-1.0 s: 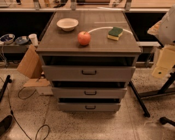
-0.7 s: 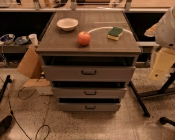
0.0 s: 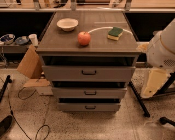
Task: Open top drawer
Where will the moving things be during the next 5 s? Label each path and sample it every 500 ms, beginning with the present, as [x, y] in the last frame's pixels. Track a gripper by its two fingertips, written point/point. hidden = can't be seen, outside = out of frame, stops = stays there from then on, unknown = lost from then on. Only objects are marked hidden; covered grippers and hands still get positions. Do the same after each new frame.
robot gripper with yellow fingers: [137, 49]/[145, 97] [123, 59]/[134, 104] [103, 64]/[116, 104] [91, 65]/[106, 101] [91, 66]/[105, 100] [95, 67]/[107, 98] [98, 70]/[108, 98] [94, 69]/[101, 97] [89, 68]/[95, 95] [87, 70]/[93, 96] [84, 72]/[91, 98]

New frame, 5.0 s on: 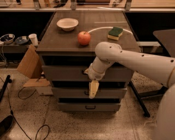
grey drawer with black handle: [89, 68] [89, 69] [89, 70] [89, 71] [89, 72] [89, 73] [89, 74] [89, 76] [89, 78] stops
robot gripper with yellow fingers: [84, 72]/[91, 98] [84, 73]/[93, 99] [87, 76]/[97, 101] [89, 78]/[100, 102] [90, 79]/[101, 103] [90, 81]/[103, 105] [91, 84]/[105, 107] [91, 87]/[107, 110] [92, 91]/[110, 113] [93, 94]/[112, 120] [93, 98]/[115, 127]

